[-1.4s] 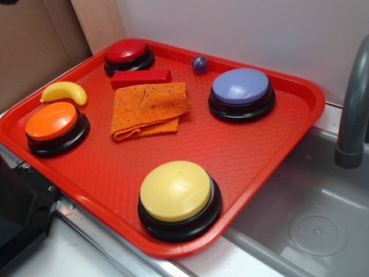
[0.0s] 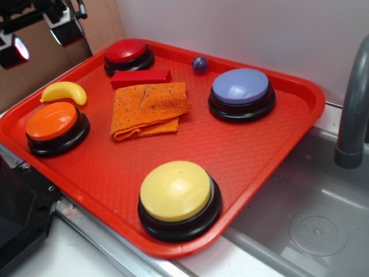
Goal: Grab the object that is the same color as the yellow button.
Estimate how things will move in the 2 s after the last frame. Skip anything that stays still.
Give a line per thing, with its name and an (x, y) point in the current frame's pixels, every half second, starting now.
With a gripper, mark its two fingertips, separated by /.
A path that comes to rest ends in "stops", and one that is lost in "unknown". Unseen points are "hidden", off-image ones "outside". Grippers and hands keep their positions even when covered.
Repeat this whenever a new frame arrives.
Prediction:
yellow toy banana: (65, 92) (64, 92) (64, 92) (66, 91) (70, 85)
robot's right gripper: (33, 70)/(78, 54) (48, 89)/(87, 71) (55, 112)/(90, 94) (66, 113)/(98, 96) (73, 102)/(97, 93)

